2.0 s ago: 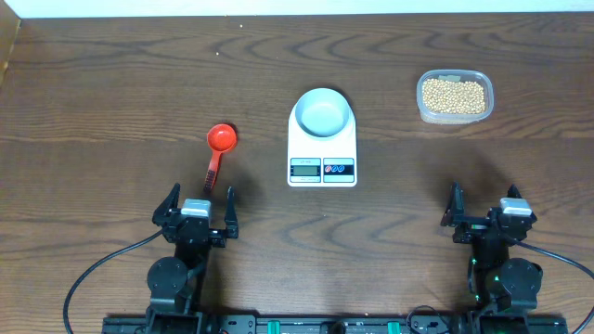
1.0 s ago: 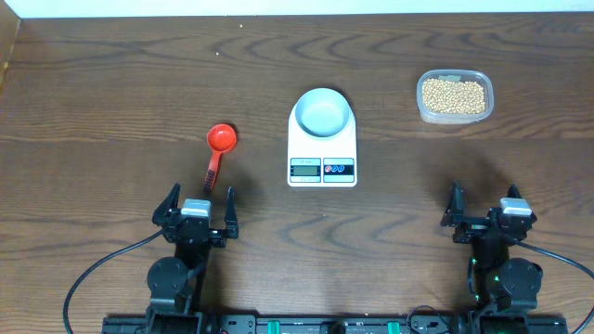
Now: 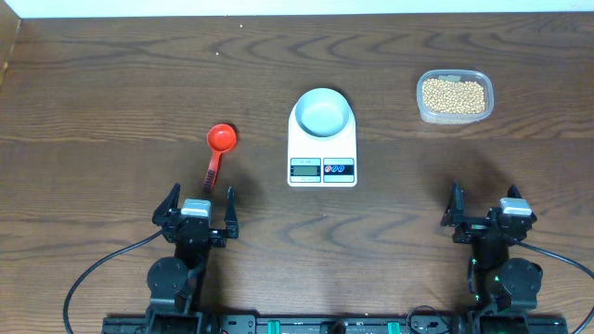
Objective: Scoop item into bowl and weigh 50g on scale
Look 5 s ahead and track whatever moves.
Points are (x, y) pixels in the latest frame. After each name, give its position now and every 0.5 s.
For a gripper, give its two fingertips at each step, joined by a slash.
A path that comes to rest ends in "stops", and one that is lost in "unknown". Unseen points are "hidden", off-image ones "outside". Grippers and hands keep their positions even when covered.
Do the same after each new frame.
robot's left gripper: (181, 185)/(230, 191) (181, 185)/(230, 191) (181, 186)/(229, 190) (182, 164)/(230, 167) (183, 127)/(224, 128) (178, 117)/(211, 117) (182, 126)/(211, 125) (189, 130)/(216, 130) (192, 132)/(214, 132) (202, 129)/(224, 131) (204, 129)/(217, 130)

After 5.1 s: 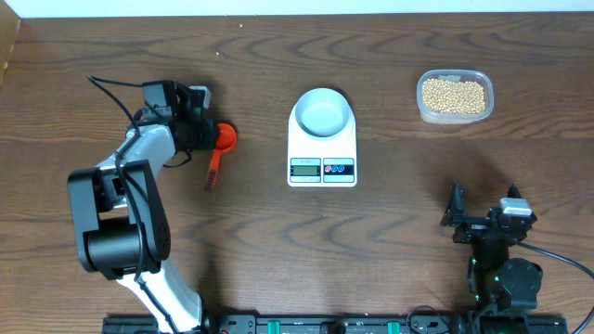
red measuring scoop: (219, 149) (222, 139) (219, 120) (214, 102) (219, 90) (226, 80) (234, 70) (263, 64) (301, 73) (308, 76) (317, 80)
robot's left gripper: (205, 130)/(217, 131) (209, 125)/(211, 125) (192, 90)/(193, 89) (195, 104)/(195, 103) (193, 95)/(193, 94) (196, 90)/(197, 88) (213, 74)/(214, 72) (251, 67)/(252, 66) (282, 73)/(283, 72) (293, 79)/(294, 78) (300, 81)/(301, 80)
robot's right gripper: (455, 184)/(508, 188) (455, 184)/(508, 188) (455, 184)/(508, 188) (461, 180)/(515, 184) (446, 176)/(502, 170) (429, 142)/(481, 123) (403, 94)/(439, 66) (370, 89)/(397, 61) (364, 80)/(386, 62) (335, 80)/(347, 77) (327, 91)/(335, 90)

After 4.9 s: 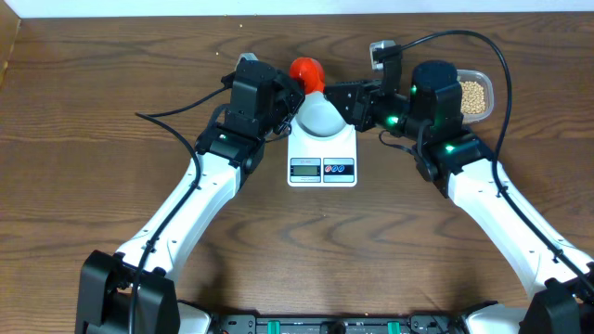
red measuring scoop: (316, 80) (317, 80) (322, 78) (336, 75) (361, 71) (383, 73) (411, 64) (411, 71) (411, 73) stops
robot's left gripper: (300, 81)/(301, 80) (300, 81)/(301, 80) (300, 81)/(301, 80) (297, 88)/(305, 74) (278, 95)/(316, 78) (264, 95)/(308, 105) (246, 107)/(291, 115) (248, 145)/(291, 155) (250, 144)/(292, 168) (253, 152)/(293, 175) (290, 157)/(329, 176)
robot's right gripper: (326, 90)/(335, 88) (330, 90)/(335, 89) (331, 88)/(331, 88) (344, 84)/(344, 84) (373, 75)/(373, 75) (392, 75)/(392, 75) (416, 72)/(416, 72) (416, 77)/(416, 77) (416, 79)/(416, 79) stops

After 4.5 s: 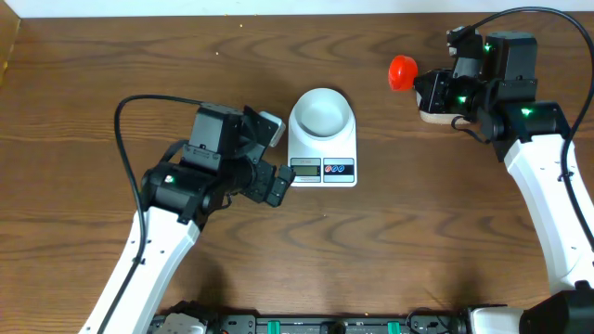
red measuring scoop: (411, 76) (412, 78) (412, 79) (413, 81) (415, 82) (417, 83) stops
robot's left gripper: (253, 152)/(293, 175) (290, 157)/(329, 176) (321, 165)/(358, 181) (324, 161)/(361, 176) (326, 164)/(362, 179) (330, 165)/(366, 181) (331, 165)/(367, 181) (331, 167)/(366, 184) (331, 169)/(367, 186) (332, 168)/(368, 184) (335, 161)/(372, 179)

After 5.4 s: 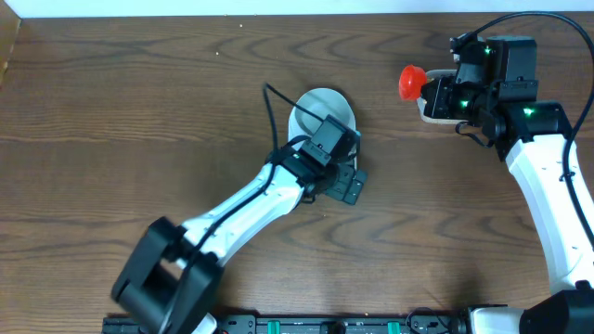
robot's left gripper: (321, 167)/(359, 185) (279, 150)/(321, 171) (266, 146)/(308, 166) (266, 146)/(308, 166) (267, 146)/(308, 166) (264, 138)/(308, 159) (265, 139)/(310, 161) (267, 140)/(311, 162) (268, 142)/(311, 164) (269, 144)/(312, 165) (272, 144)/(315, 165)

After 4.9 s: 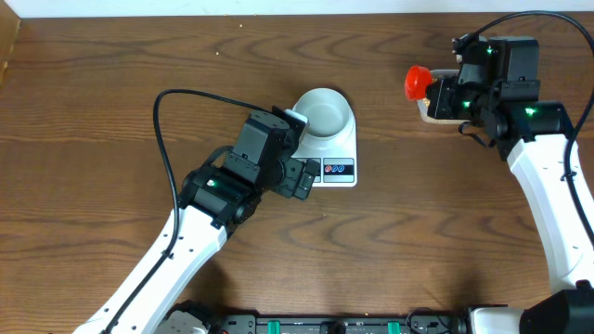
red measuring scoop: (427, 85) (427, 84) (427, 84) (427, 84) (427, 84) (427, 84) (427, 84) (427, 84) (431, 80) (442, 70) (452, 60)
robot's left gripper: (270, 144)/(313, 166) (273, 146)/(315, 167) (262, 153)/(304, 172) stops
robot's right gripper: (428, 90)/(428, 90) (428, 89)/(428, 89) (428, 89)/(428, 89) (428, 89)/(428, 89) (428, 89)/(428, 89) (428, 89)/(428, 89) (428, 89)/(428, 89) (428, 89)/(428, 89) (428, 89)/(428, 89) (428, 90)/(428, 90) (456, 66)/(456, 66)

